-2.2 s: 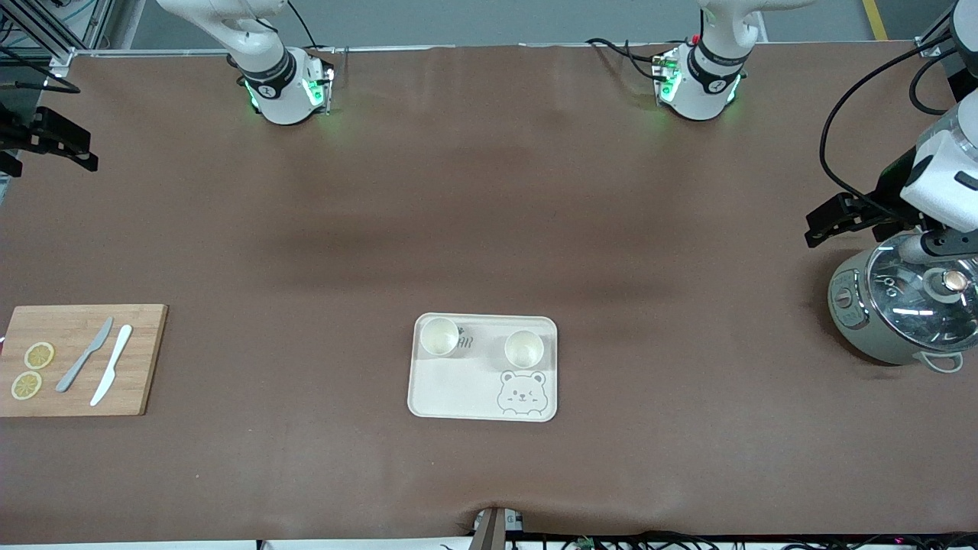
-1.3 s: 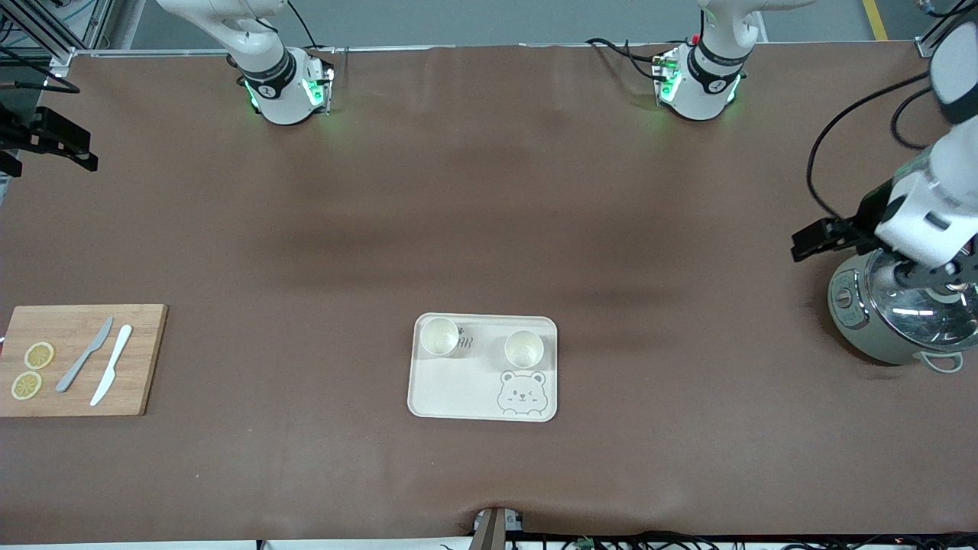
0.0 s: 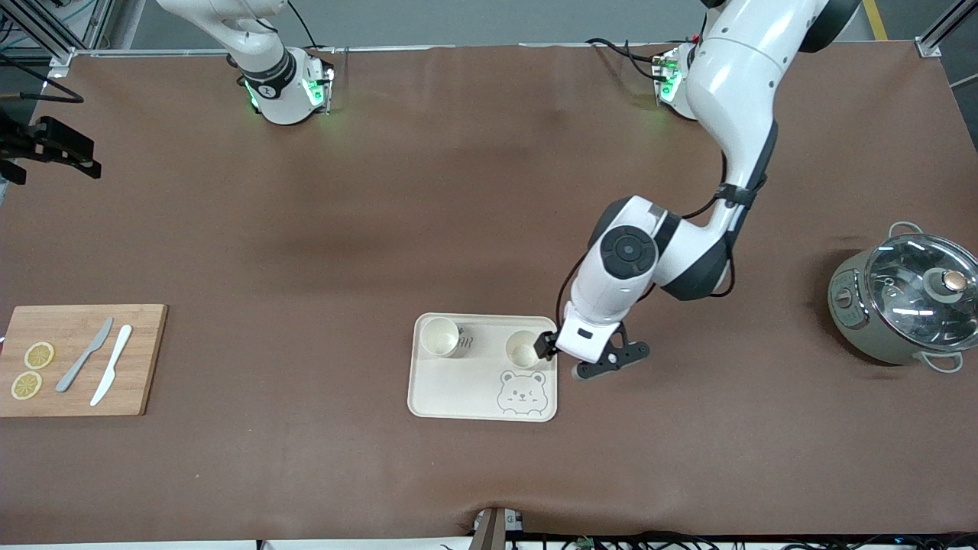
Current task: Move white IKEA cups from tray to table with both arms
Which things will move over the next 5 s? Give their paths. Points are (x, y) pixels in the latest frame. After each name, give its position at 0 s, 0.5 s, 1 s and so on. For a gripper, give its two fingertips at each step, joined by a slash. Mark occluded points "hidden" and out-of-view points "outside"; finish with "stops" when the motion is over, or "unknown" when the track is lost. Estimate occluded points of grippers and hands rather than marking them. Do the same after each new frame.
white cup: (442, 338) (442, 338) (442, 338) (442, 338) (442, 338) (442, 338) (440, 334) (437, 331) (407, 322) (314, 300) (244, 280)
white cup: (524, 350) (524, 350) (524, 350) (539, 370) (621, 398) (698, 374) (701, 354) (698, 334) (695, 321) stops
robot's left gripper: (547, 356)/(589, 342) (525, 346)/(557, 335) (532, 347)/(535, 347) (548, 369)/(549, 368) (631, 398)/(632, 397) (714, 371)/(715, 370) (706, 338)/(707, 337) (704, 318)/(707, 317) (703, 336)/(730, 320) (740, 340)/(782, 319) (764, 318)/(815, 300)
robot's right gripper: (28, 178)/(97, 172) (77, 225)/(137, 218) (155, 297)/(202, 289) (255, 334)/(298, 336) (358, 336)/(397, 347) (396, 323)/(433, 337) (412, 318)/(442, 329) (427, 325)/(428, 325) (410, 318)/(411, 318) (308, 305)/(309, 305) (214, 271)/(215, 271)

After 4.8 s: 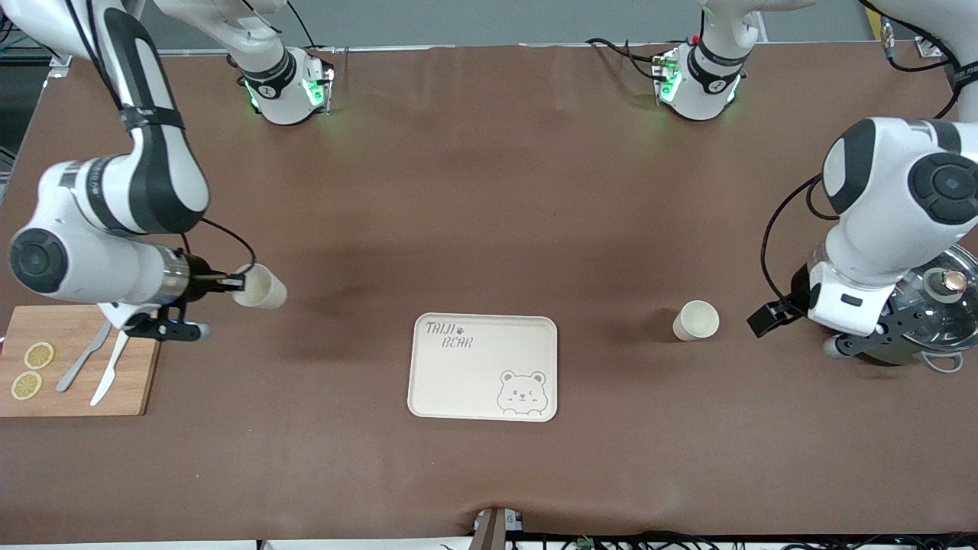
white cup: (260, 287) (221, 271) (213, 266) (220, 262) stops
robot's left gripper: (757, 333)/(804, 313) (776, 295)/(834, 281) (795, 261)/(857, 251) (795, 241)/(859, 232) (805, 243)/(871, 239) (832, 231)/(901, 229) (816, 199)/(885, 199) (803, 176)/(871, 177) (798, 177)/(865, 178) (802, 180)/(869, 181) (811, 182)/(878, 181)
robot's right gripper: (242, 285)/(243, 285) (199, 268)/(200, 268) (191, 266)/(192, 265) (203, 261)/(204, 261) (201, 262)/(208, 262) (162, 268)/(197, 264) (105, 293)/(150, 286) (58, 281)/(112, 267) (23, 185)/(84, 183) (64, 144)/(129, 144) (56, 148)/(122, 138)

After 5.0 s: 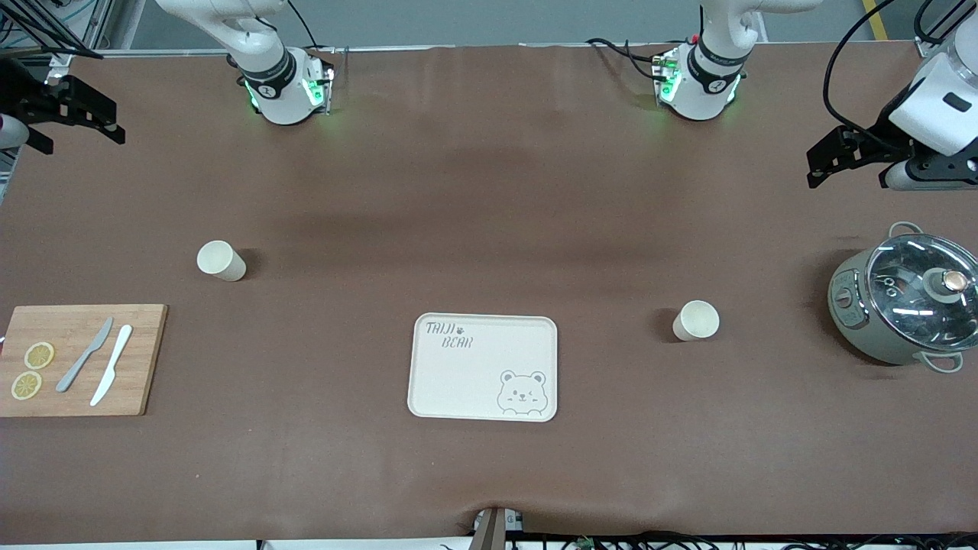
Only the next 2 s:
robot's left gripper: (811, 182)/(878, 181) (812, 182)/(879, 182) (830, 186)/(898, 185) (824, 192)/(893, 191) (816, 194)/(884, 195)

